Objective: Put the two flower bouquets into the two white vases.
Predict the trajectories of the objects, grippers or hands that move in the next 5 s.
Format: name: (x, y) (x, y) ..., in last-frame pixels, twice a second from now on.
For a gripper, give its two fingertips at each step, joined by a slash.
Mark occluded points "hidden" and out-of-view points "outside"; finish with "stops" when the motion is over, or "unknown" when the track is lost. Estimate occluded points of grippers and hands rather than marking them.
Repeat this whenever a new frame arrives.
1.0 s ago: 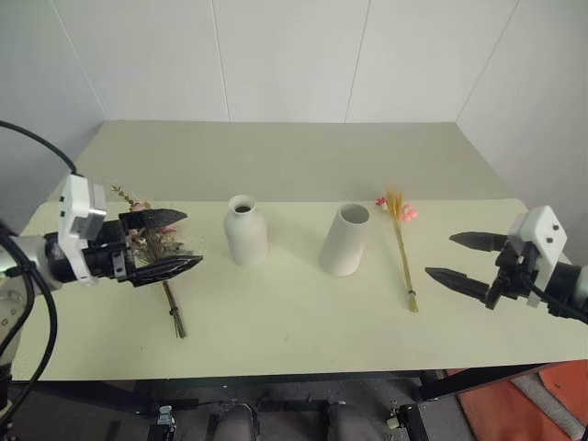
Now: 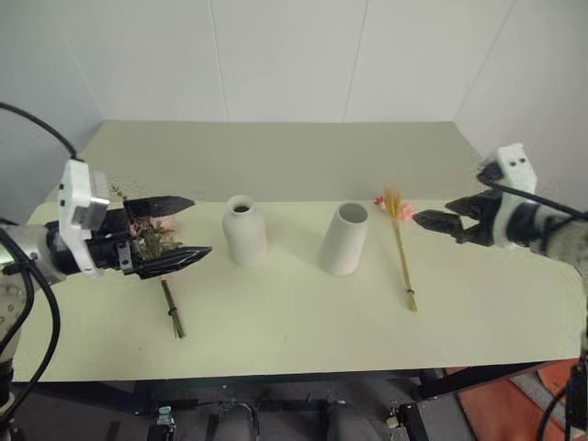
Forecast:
wheat bouquet with red and pink flowers: (400, 243) (404, 238) (409, 232) (433, 82) (386, 78) (375, 100) (365, 124) (354, 149) (361, 156) stops
pink rose bouquet with leaves: (156, 255) (156, 255) (156, 255) (156, 255) (156, 255) (156, 256) (154, 257) (153, 258) (164, 252) (150, 167) (179, 38)
left gripper: (196, 202)/(212, 248) (193, 201)/(209, 246) (189, 201)/(203, 246) (195, 200)/(208, 245) (194, 200)/(207, 244) (193, 207)/(205, 248) (182, 239)/(190, 264) (170, 272)/(174, 281) (172, 274)/(167, 278) (154, 199)/(151, 205) (193, 81)/(203, 83)
right gripper: (445, 205)/(412, 216) (420, 227)/(402, 231) (406, 230)/(399, 232) (426, 106)/(415, 108) (379, 103)/(369, 103) (370, 138)/(361, 141) (384, 168)/(373, 187) (398, 198)/(385, 233) (390, 209)/(383, 250) (392, 211)/(383, 250) (392, 218)/(378, 252)

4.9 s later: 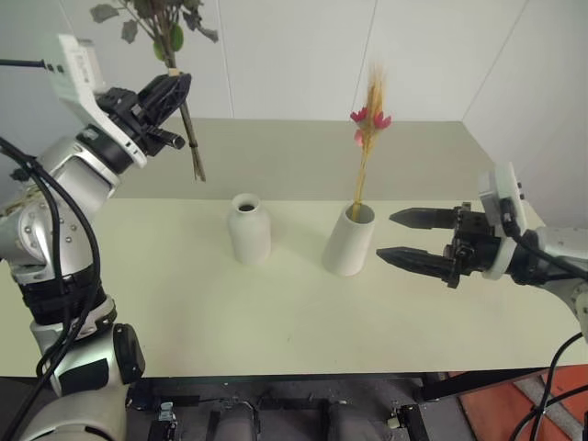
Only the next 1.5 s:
pink rose bouquet with leaves: (165, 32) (234, 61) (253, 99) (271, 138)
left gripper: (181, 74)/(191, 76) (241, 107)/(253, 111) (236, 138)/(252, 147) (231, 169)/(252, 183)
right gripper: (389, 217)/(376, 252) (404, 220)/(388, 255) (407, 221)/(390, 255) (411, 221)/(391, 255)

